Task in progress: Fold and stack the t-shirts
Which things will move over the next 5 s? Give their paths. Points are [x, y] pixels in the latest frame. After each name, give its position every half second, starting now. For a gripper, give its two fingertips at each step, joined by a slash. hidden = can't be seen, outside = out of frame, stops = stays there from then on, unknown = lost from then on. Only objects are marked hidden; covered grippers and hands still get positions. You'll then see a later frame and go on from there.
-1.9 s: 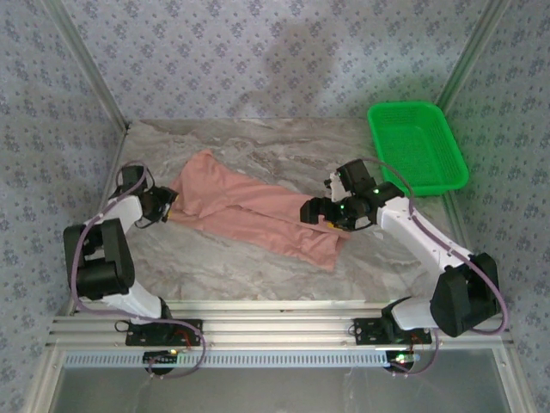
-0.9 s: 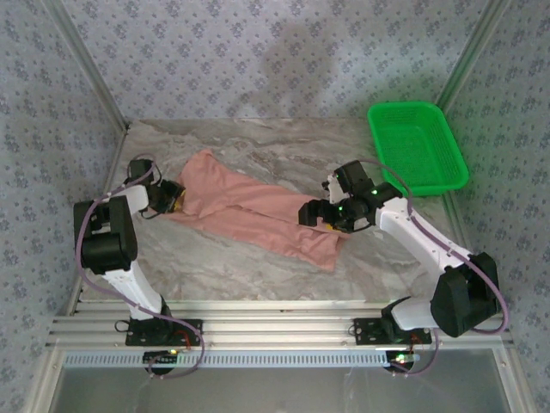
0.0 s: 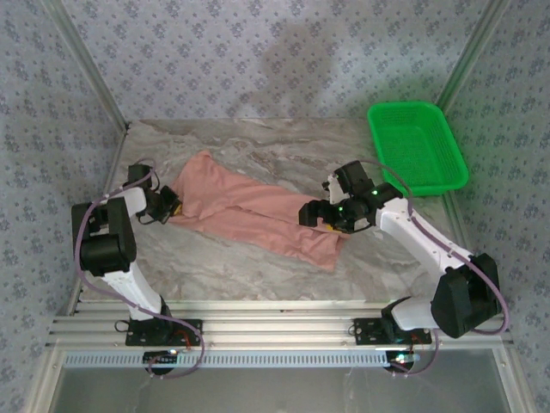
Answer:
robot's left gripper: [179, 207]/[179, 207] [167, 207]/[167, 207] [165, 203]/[165, 203] [151, 205]/[163, 192] [195, 197]/[208, 188] [195, 206]/[208, 197] [194, 206]/[207, 197] [193, 198]/[204, 190] [201, 179]/[212, 172] [204, 164]/[223, 153] [181, 121]/[207, 106]
robot's right gripper: [301, 223]/[326, 227] [302, 222]/[327, 227] [302, 223]/[327, 227] [300, 226]/[327, 229] [302, 231]/[324, 233] [322, 247]/[341, 250] [331, 255]/[334, 256] [335, 265]/[335, 265] [319, 279]/[320, 279] [301, 260]/[319, 278] [326, 205]/[350, 218]

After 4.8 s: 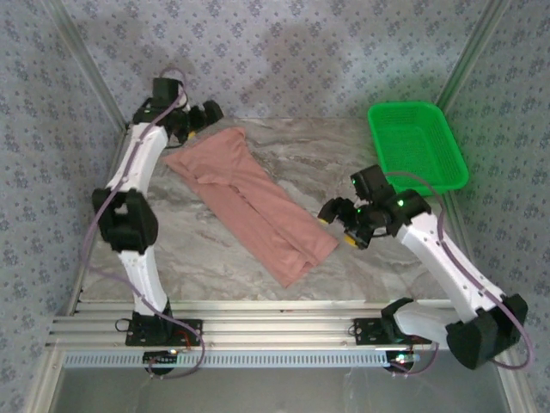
robot's left gripper: [196, 131]/[219, 117] [187, 187]/[213, 171] [220, 212]/[238, 201] [209, 165]/[225, 154] [222, 153]/[237, 144] [253, 141]/[265, 130] [252, 136]/[266, 118] [204, 117]/[225, 99] [202, 252]/[220, 237] [212, 271]/[227, 259] [217, 274]/[232, 263]
robot's right gripper: [323, 221]/[345, 238] [317, 205]/[336, 210] [306, 217]/[315, 219] [305, 236]/[313, 238] [292, 252]/[300, 255] [276, 258]/[283, 262] [269, 248]/[286, 256] [301, 238]/[322, 248] [302, 258]/[319, 267] [287, 270]/[304, 276] [274, 271]/[291, 275]

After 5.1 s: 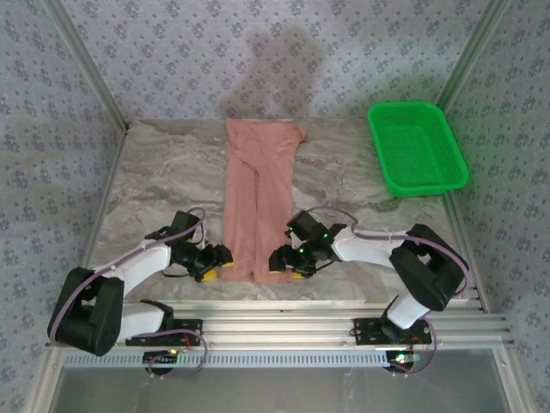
pink t-shirt: [260, 200] [260, 200] [260, 205] [260, 214] [261, 215] [261, 192] [260, 187] [261, 185] stops
robot's left gripper: [218, 274]/[232, 264] [221, 275]/[227, 272] [237, 268]/[237, 268] [227, 283]/[227, 283] [222, 289]/[222, 289] [223, 227]/[223, 227] [220, 193]/[220, 193] [227, 183]/[227, 183] [230, 179]/[230, 179] [216, 146]/[228, 132] [225, 188]/[225, 187]
robot's right gripper: [272, 270]/[289, 275] [274, 274]/[281, 275] [284, 277]/[286, 277] [285, 285]/[286, 285] [286, 295]/[287, 296] [279, 230]/[280, 231] [285, 199]/[286, 199] [291, 192]/[292, 192] [290, 184]/[296, 189] [289, 145]/[301, 154] [290, 186]/[290, 186]

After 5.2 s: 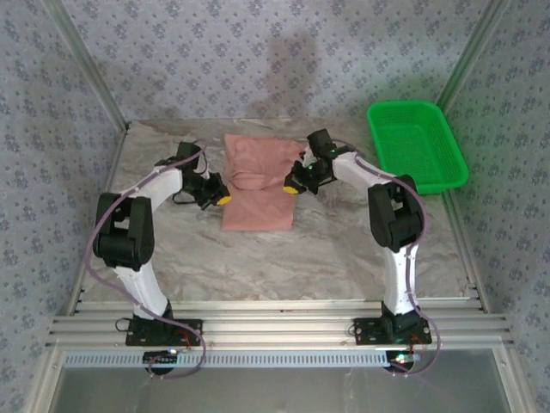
pink t-shirt: [261, 182] [261, 182] [261, 182] [261, 182] [261, 182] [261, 182] [262, 182] [261, 203] [261, 223] [260, 218] [260, 208]
robot's left gripper: [229, 199]/[229, 199] [235, 187]/[235, 187] [230, 153]/[236, 147] [204, 165]/[218, 150] [215, 221]/[226, 207] [222, 232]/[232, 220] [231, 222]/[236, 217] [229, 234]/[229, 234] [225, 270]/[226, 269] [224, 247]/[225, 246] [225, 210]/[225, 210]
robot's right gripper: [285, 188]/[285, 189] [280, 182]/[280, 182] [282, 154]/[286, 159] [294, 172]/[311, 184] [283, 217]/[299, 227] [279, 218]/[291, 226] [281, 220]/[285, 222] [286, 231]/[287, 232] [286, 277]/[286, 277] [283, 254]/[284, 255] [287, 214]/[288, 214]

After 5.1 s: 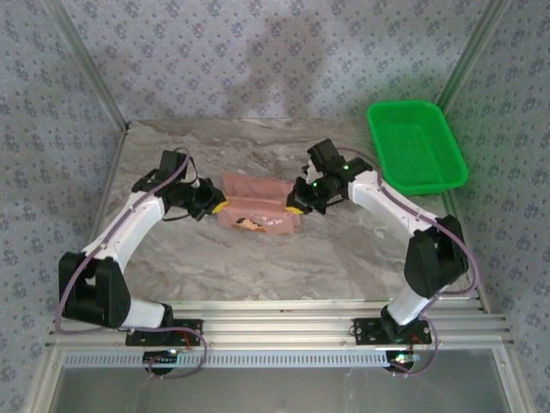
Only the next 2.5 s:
pink t-shirt: [260, 206] [262, 201] [263, 197] stops
robot's left gripper: [225, 204]/[226, 203] [230, 181]/[231, 180] [233, 169]/[240, 160] [210, 113]/[226, 96] [155, 183]/[182, 170] [146, 223]/[174, 212]
robot's right gripper: [288, 209]/[289, 209] [294, 188]/[295, 189] [300, 180]/[306, 185] [318, 135]/[330, 145] [357, 213]/[387, 222] [384, 226]/[414, 236]

